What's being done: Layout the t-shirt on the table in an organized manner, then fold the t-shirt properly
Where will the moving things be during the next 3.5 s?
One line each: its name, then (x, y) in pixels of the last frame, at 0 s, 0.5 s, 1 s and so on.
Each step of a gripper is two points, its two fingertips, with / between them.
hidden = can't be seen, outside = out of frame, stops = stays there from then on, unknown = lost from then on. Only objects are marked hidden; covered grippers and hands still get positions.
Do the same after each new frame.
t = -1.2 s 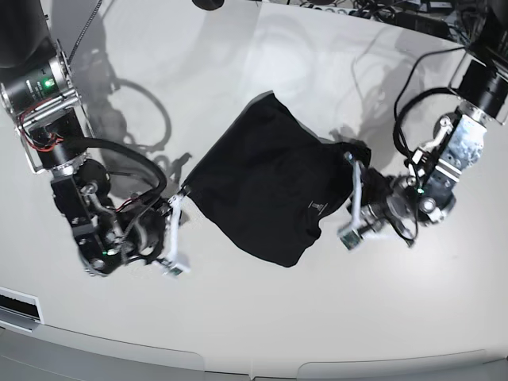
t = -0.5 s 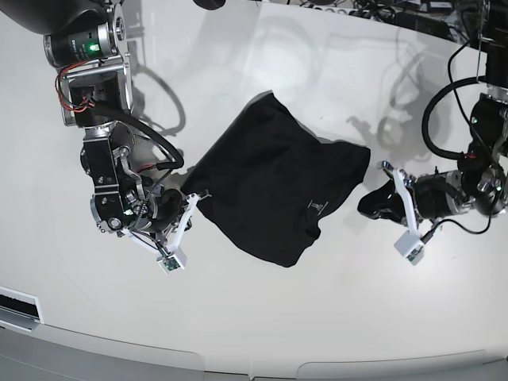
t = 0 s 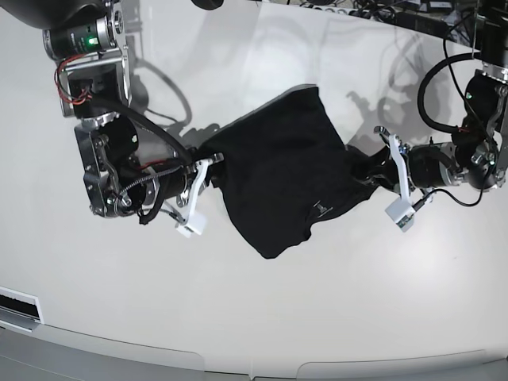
black t-shirt: (284, 170) (279, 155) stops
robot's left gripper: (366, 178)/(366, 178) (365, 177)/(365, 177) (355, 153)/(355, 153) (336, 75)/(336, 74) outside outside outside outside
robot's right gripper: (227, 162)/(226, 162) (228, 91)/(227, 92) (217, 129)/(216, 130) (202, 74)/(202, 75) outside outside outside outside

